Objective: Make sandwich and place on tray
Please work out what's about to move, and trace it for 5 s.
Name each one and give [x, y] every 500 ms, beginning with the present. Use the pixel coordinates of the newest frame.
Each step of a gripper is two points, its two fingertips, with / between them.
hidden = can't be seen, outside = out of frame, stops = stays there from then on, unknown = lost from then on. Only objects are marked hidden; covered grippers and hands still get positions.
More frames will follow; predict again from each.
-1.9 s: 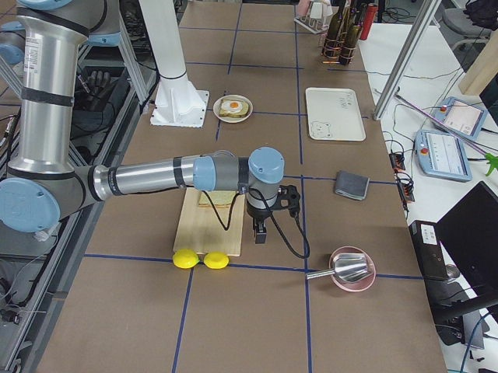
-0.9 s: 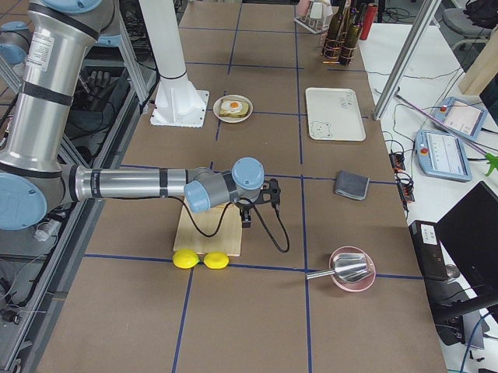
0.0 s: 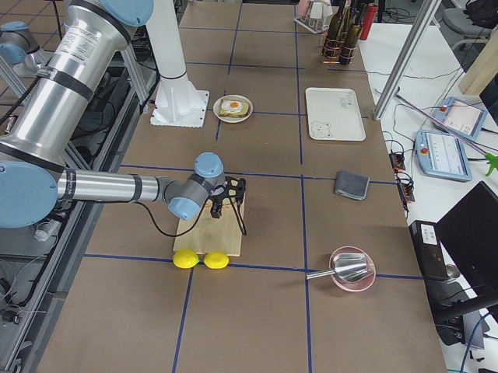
plain bread slice: [217, 198] [217, 198] [217, 198] [217, 198] [216, 196] [216, 193] [218, 180] [222, 158] [226, 139] [229, 121] [231, 103]
robot's right gripper: [222, 195]/[219, 214] [220, 191]/[217, 210] [217, 195]/[215, 212] [216, 198]/[213, 212] [215, 202]/[214, 205] [215, 195]/[215, 197] [215, 191]/[215, 192] [217, 172]/[217, 173] [229, 131]/[229, 132] [225, 113]/[225, 114] [223, 109]/[223, 110]

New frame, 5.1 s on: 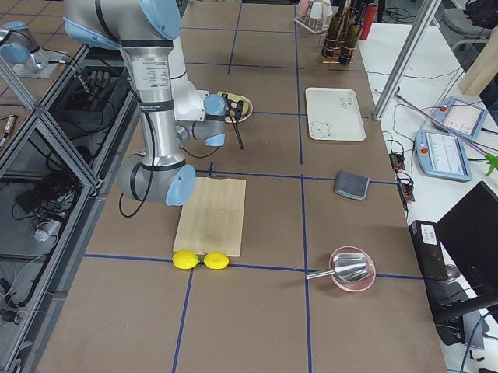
robot's left gripper: outside outside outside outside [279, 3]/[275, 4] [271, 26]/[269, 27] [257, 58]/[257, 58] [239, 78]/[240, 80] [232, 89]/[233, 92] [232, 94]/[232, 97] [232, 97]/[232, 99]
robot's right gripper: [224, 109]/[224, 110] [229, 110]/[229, 111] [229, 109]/[229, 110] [230, 106]/[229, 112] [236, 99]/[233, 116] [253, 113]/[248, 132] [264, 127]/[259, 148] [265, 133]/[260, 154] [267, 137]/[261, 158] stops

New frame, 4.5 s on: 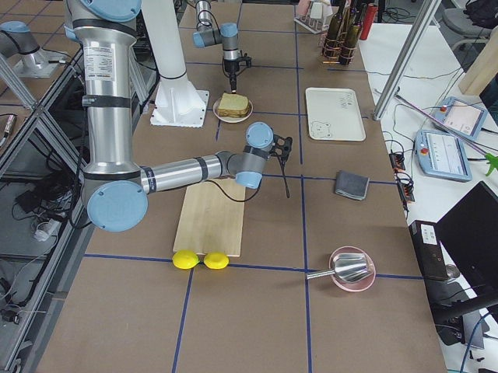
plain bread slice: [233, 103] [234, 103] [234, 103] [240, 102] [248, 100] [257, 99] [289, 99] [320, 100] [326, 103] [331, 105] [333, 106]
white plate with egg toast: [233, 109] [233, 108] [233, 108] [239, 107] [248, 106] [256, 105] [288, 105] [319, 107] [324, 109] [330, 111] [332, 112]
robot's left gripper: [232, 94]/[232, 97] [232, 97]/[232, 99] [232, 98]/[232, 100] [232, 99]/[232, 100] [231, 99]/[231, 99] [243, 97]/[243, 97] [278, 99]/[278, 99] [302, 101]/[303, 101] [308, 107]/[309, 107] [311, 107]/[312, 107] [312, 106]/[316, 106]
robot's right gripper: [267, 140]/[262, 160] [267, 140]/[262, 161] [268, 141]/[263, 161] [267, 141]/[262, 161] [267, 141]/[262, 161] [262, 147]/[258, 168] [258, 155]/[253, 175] [254, 160]/[249, 181] [252, 163]/[247, 184] stops

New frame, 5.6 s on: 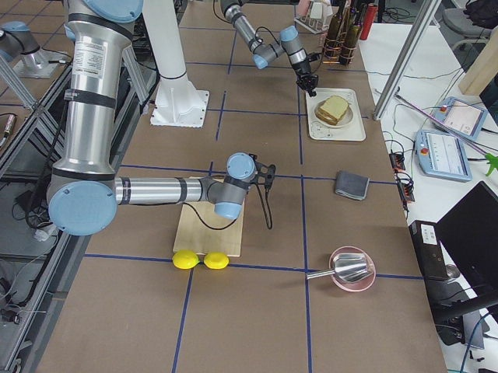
robot's left gripper: [309, 98]/[312, 97] [289, 82]/[291, 81] [279, 55]/[279, 56] [277, 26]/[275, 27] [275, 5]/[273, 7] [275, 0]/[273, 3] outside/[271, 2] outside outside outside outside
robot's right gripper: [252, 165]/[247, 186] [253, 167]/[248, 188] [261, 190]/[260, 212] [254, 216]/[255, 240] [245, 225]/[246, 250] [257, 222]/[261, 248] [248, 228]/[252, 255] [244, 231]/[248, 258] [243, 232]/[247, 259] [243, 231]/[246, 259] [244, 227]/[247, 255]

